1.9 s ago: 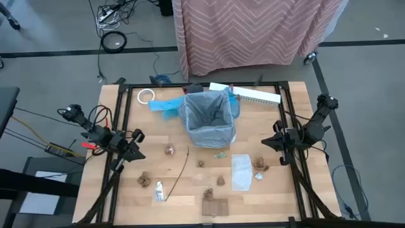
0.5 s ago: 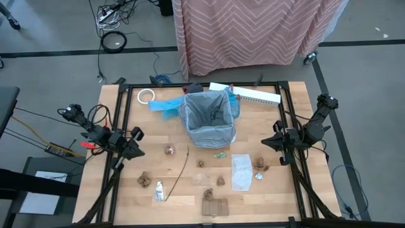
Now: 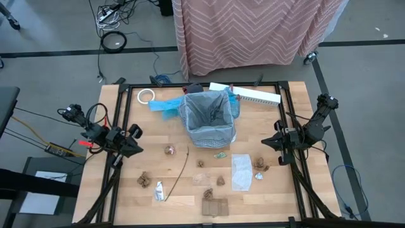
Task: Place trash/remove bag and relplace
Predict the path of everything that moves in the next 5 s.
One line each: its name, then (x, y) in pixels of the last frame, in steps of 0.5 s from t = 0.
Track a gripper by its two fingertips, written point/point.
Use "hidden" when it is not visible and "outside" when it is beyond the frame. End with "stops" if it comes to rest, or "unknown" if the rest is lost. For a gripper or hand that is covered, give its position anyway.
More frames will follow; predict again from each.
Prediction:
crumpled brown paper: (261, 165) (261, 165) (261, 165) (261, 165) (261, 165) (261, 165) hidden hidden hidden hidden (214, 109)
robot's left gripper: (143, 151)/(142, 151) (145, 142)/(145, 143) (145, 131)/(145, 132) (148, 128)/(148, 130) (150, 132)/(151, 134) (152, 134)/(152, 137) stops
robot's right gripper: (262, 142)/(262, 141) (262, 141)/(262, 140) (272, 125)/(272, 123) (255, 139)/(258, 127) (263, 160)/(267, 153) (262, 165)/(267, 154) (260, 170)/(266, 159) (262, 165)/(264, 161) (249, 148)/(249, 148) (232, 117)/(232, 117) (208, 112)/(208, 112)

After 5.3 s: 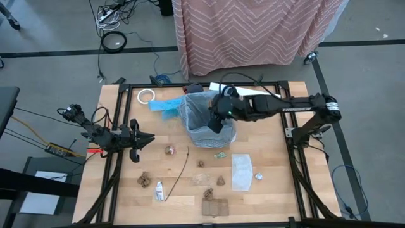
crumpled brown paper: (212, 104) (206, 107) (207, 115) (208, 124) (208, 127) stops
small crumpled white wrapper: (259, 176) (259, 176) (259, 176) (259, 176) (258, 176) (257, 177) hidden hidden hidden hidden (242, 134)
robot's right gripper: (211, 109)/(211, 109) (206, 116)/(209, 106) (226, 130)/(228, 117) (251, 145)/(255, 134) (257, 170)/(262, 160) (261, 173)/(266, 163) (259, 176)/(265, 165) (252, 180)/(257, 169) (255, 178)/(258, 172) (258, 169)/(258, 169) (249, 149)/(249, 149)

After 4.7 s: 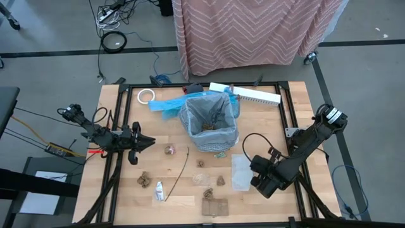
small crumpled white wrapper: hidden (242, 134) (220, 111) (223, 112) (226, 112) hidden hidden hidden hidden hidden hidden
white paper towel: (241, 172) (241, 172) (241, 172) (241, 172) (241, 172) (241, 172) (241, 172) (241, 172) (241, 172) (241, 172) (235, 163)
robot's right gripper: (258, 165)/(258, 164) (240, 133)/(241, 132) (220, 111)/(220, 111) (232, 104)/(232, 104) (232, 114)/(232, 114) (216, 112)/(217, 109) (214, 114)/(217, 102) (245, 140)/(246, 129) (244, 158)/(247, 148) (243, 165)/(248, 155) (245, 158)/(246, 157)

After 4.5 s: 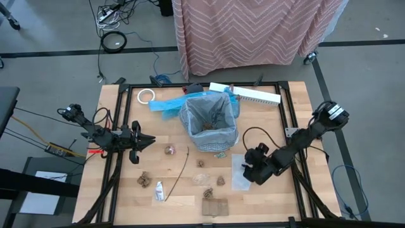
white paper towel: (241, 172) (235, 163) (229, 153) (223, 136) (215, 107) (213, 114) (209, 125) stops
robot's right gripper: (243, 165)/(248, 155) (245, 158)/(246, 157) (237, 161)/(237, 161) (234, 130)/(234, 130) (223, 104)/(223, 104) (217, 113)/(220, 102) (246, 148)/(249, 135) (242, 155)/(246, 145) (236, 154)/(239, 144) (227, 157)/(230, 148) (221, 159)/(223, 150)

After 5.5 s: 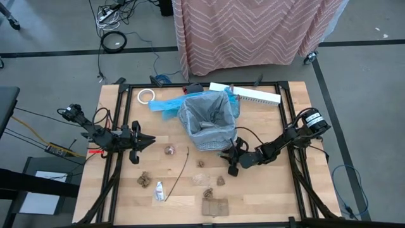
small green wrapper: (220, 155) (220, 156) (221, 142) (223, 128) (219, 114) hidden hidden hidden hidden hidden hidden
small brown paper scrap: (220, 181) (220, 181) (220, 181) (220, 181) (220, 181) (220, 181) (220, 181) (220, 181) (221, 179) (221, 178) (219, 170)
robot's right gripper: (221, 156)/(221, 153) (220, 159)/(220, 159) (211, 178)/(211, 178) (224, 136)/(224, 136) (221, 115)/(221, 115) (220, 124)/(223, 114) (226, 180)/(225, 169) (218, 183)/(220, 170) (218, 184)/(221, 171) (219, 176)/(219, 175) (212, 177)/(212, 177)

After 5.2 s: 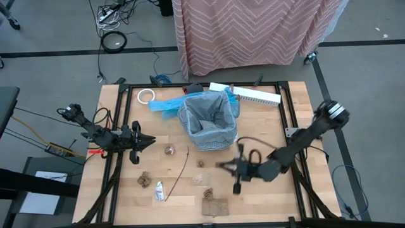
small brown paper scrap: (219, 165) (227, 121) hidden hidden hidden hidden hidden hidden hidden hidden hidden
robot's right gripper: (216, 164)/(216, 164) (228, 113)/(228, 113) (219, 109)/(220, 107) (215, 124)/(218, 112) (224, 174)/(224, 162) (209, 174)/(212, 162) (204, 168)/(206, 156) (202, 163)/(204, 152) (201, 163)/(202, 153) (195, 169)/(196, 158) (200, 166)/(201, 158)

